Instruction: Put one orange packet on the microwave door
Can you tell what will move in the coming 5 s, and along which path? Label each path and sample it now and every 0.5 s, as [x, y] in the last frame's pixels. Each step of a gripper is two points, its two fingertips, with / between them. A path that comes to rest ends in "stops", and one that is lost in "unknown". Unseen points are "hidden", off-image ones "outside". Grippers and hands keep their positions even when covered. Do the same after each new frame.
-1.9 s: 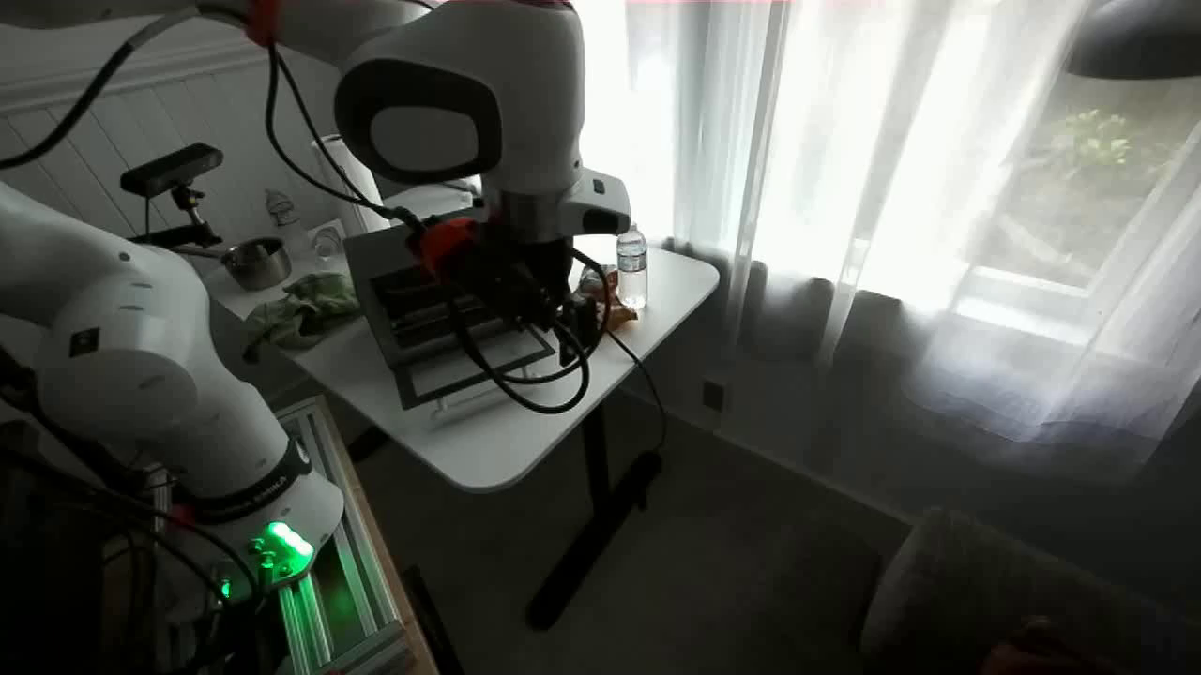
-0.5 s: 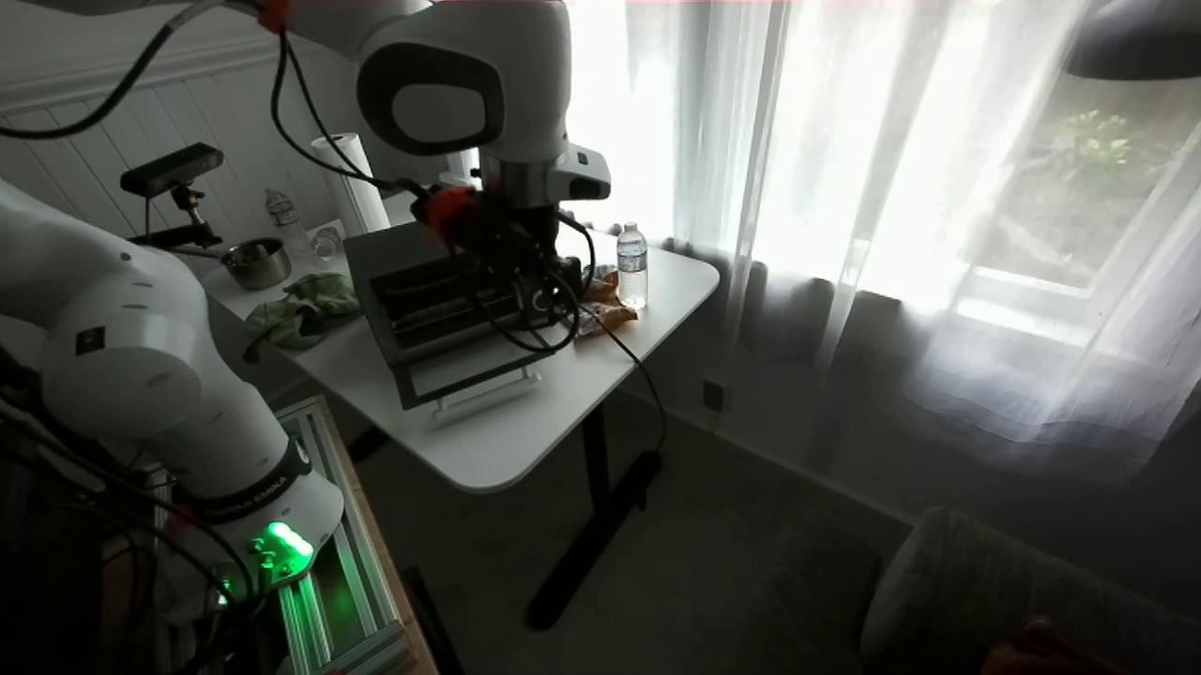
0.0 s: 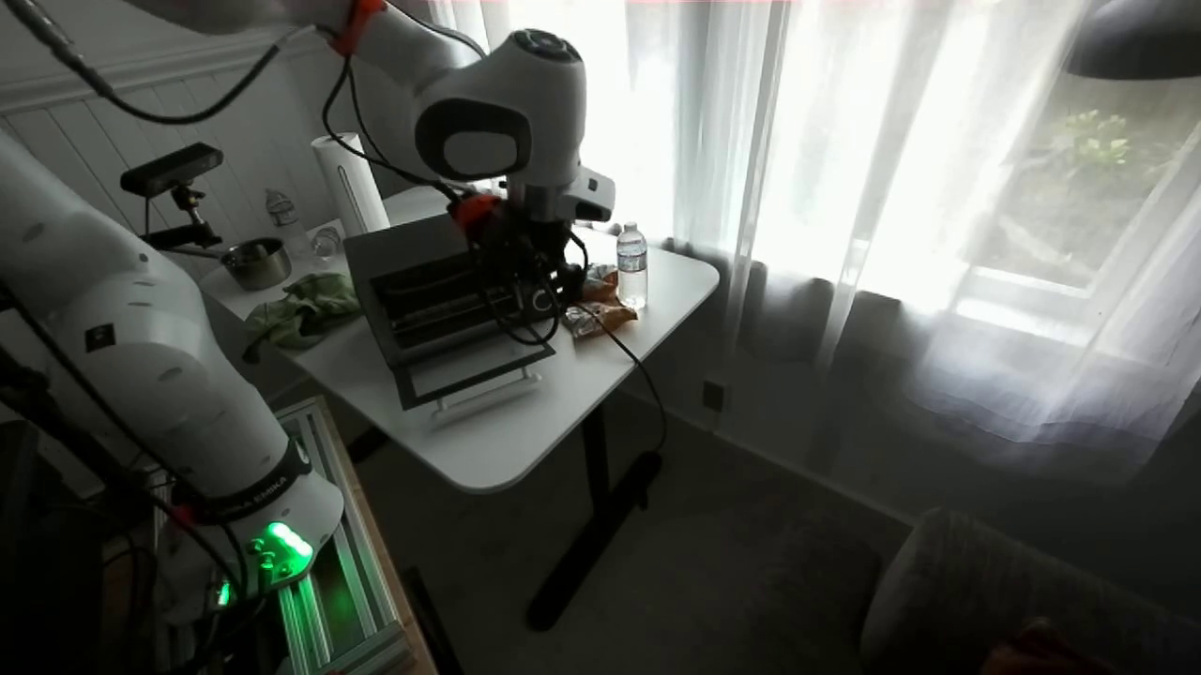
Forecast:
gripper: [559, 314]/[525, 280] [594, 324]/[571, 287] [604, 327]/[582, 290] [604, 327]/[582, 290] [599, 327]/[582, 290] [612, 336]/[604, 300] [625, 333]/[623, 297] [631, 326]/[631, 306] [639, 328]/[640, 309] stops

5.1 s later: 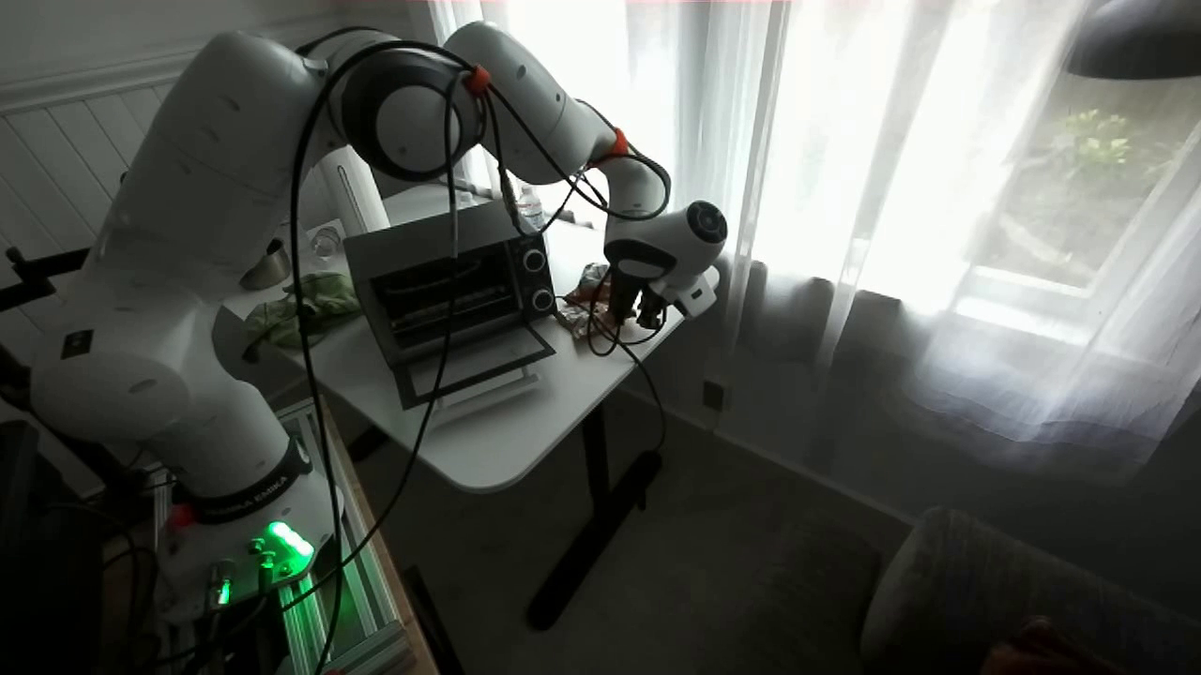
orange snack packet: [593, 323] [591, 323] [591, 323] [591, 325] [592, 325] [596, 321] [605, 313] [614, 310] [618, 302] [598, 297] [556, 298]
gripper: [639, 324]/[640, 311] [638, 320]/[639, 308] [633, 319]/[634, 309] [631, 314]/[631, 314] [639, 311]/[639, 311] [633, 302]/[633, 302] [625, 302]/[625, 301] [630, 290]/[630, 290] [635, 264]/[635, 264] [616, 251]/[615, 250] [563, 249]/[562, 248]

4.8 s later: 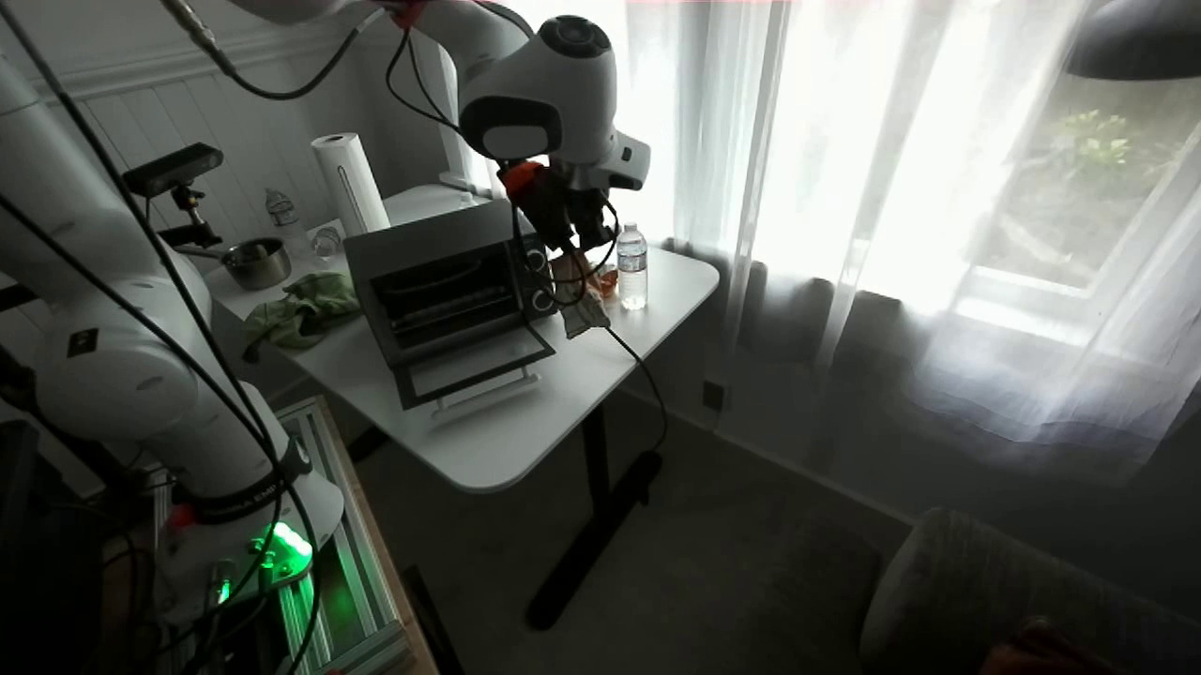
orange snack packet: [578, 296] [523, 300] [467, 305] [438, 311] [451, 319] [457, 321] [461, 324] [474, 329] [478, 338] stops
gripper: [587, 249]/[587, 249] [529, 248]/[529, 247] [474, 259]/[474, 258] [449, 270]/[448, 269] [465, 279]/[464, 278] [467, 281]/[466, 280] [480, 288]/[466, 267] [496, 287]/[466, 247] [510, 283]/[477, 245] [559, 284]/[521, 251] [563, 272]/[524, 241]

